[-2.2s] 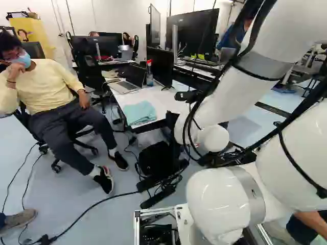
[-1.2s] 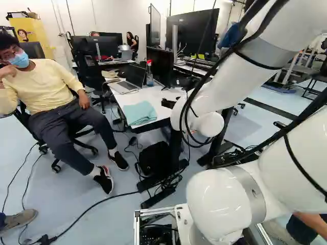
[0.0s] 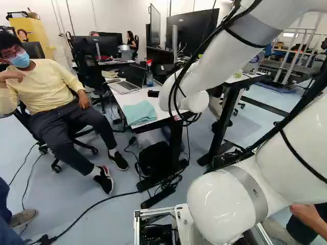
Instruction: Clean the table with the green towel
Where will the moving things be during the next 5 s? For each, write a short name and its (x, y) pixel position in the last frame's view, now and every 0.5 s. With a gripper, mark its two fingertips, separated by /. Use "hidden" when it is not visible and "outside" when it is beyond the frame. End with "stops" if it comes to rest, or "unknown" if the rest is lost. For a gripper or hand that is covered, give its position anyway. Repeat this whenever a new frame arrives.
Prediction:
robot's right gripper: (150, 92)/(172, 90) (145, 94)/(166, 92) (141, 98)/(161, 96) (136, 101)/(156, 98) (131, 100)/(151, 97) (126, 98)/(146, 96) (124, 98)/(144, 95) (125, 100)/(144, 98) (127, 104)/(146, 101) stops

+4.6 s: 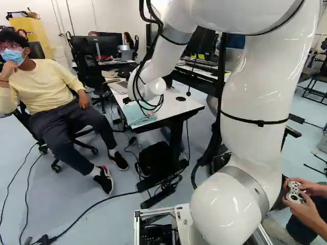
robot's right gripper: (126, 102)/(146, 99) (126, 103)/(146, 100) (127, 105)/(146, 102) (127, 108)/(147, 105) (128, 110)/(147, 107) (128, 113)/(147, 108) (128, 113)/(147, 108) (128, 113)/(147, 108) (128, 113)/(146, 108) (130, 113)/(143, 109) (133, 112)/(141, 109)

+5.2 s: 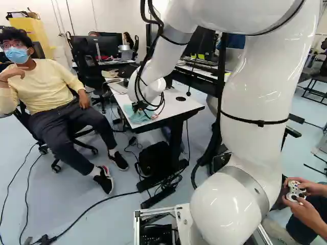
green towel: (139, 112) (139, 112) (139, 112) (139, 112) (139, 112) (141, 112) (142, 109) (140, 104) (139, 99) (139, 93) (141, 90)
robot's right gripper: (133, 112)/(140, 110) (135, 111)/(138, 110) (136, 110)/(137, 110) (136, 110)/(137, 110) (136, 107)/(137, 107) (138, 106)/(139, 106) (140, 101)/(141, 100) (139, 95)/(141, 95) (139, 89)/(140, 89) (139, 83)/(140, 83) (141, 80)/(142, 80)

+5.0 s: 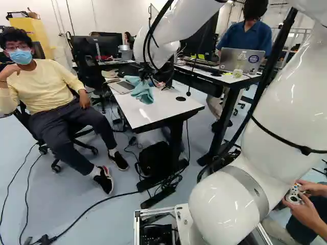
green towel: (141, 90) (143, 86) (145, 83) (147, 79) (150, 78) (153, 78) (155, 79) (156, 80) (156, 82) (155, 84) (155, 86)
robot's right gripper: (141, 80)/(142, 80) (144, 76)/(145, 76) (145, 72)/(146, 72) (147, 70)/(148, 70) (151, 69)/(152, 69) (154, 69)/(155, 69) (156, 72)/(157, 72) (157, 72)/(157, 72) (157, 74)/(158, 74) (156, 77)/(157, 77) (155, 78)/(156, 78)

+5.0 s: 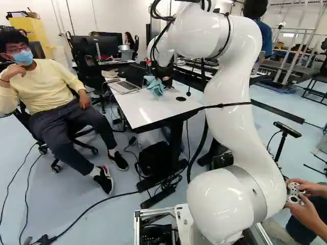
green towel: (155, 86) (155, 89) (154, 91) stops
robot's right gripper: (155, 78)/(156, 78) (155, 82)/(155, 81) (154, 86)/(155, 86) (154, 89)/(155, 89) (154, 89)/(155, 89) (154, 90)/(155, 90) (154, 92)/(155, 92) (154, 93)/(155, 93) (154, 94)/(155, 93) (151, 92)/(152, 92) (151, 90)/(151, 90)

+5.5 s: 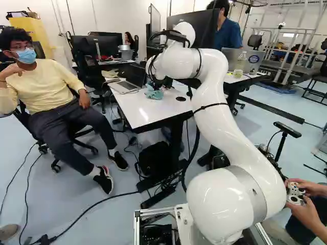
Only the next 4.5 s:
robot's right gripper: (155, 91)/(155, 91) (154, 93)/(155, 93) (150, 92)/(151, 92) (153, 91)/(154, 91) (157, 92)/(158, 92) (153, 93)/(154, 93) (152, 92)/(152, 92) (152, 90)/(152, 90) (152, 86)/(152, 86) (152, 83)/(152, 82)

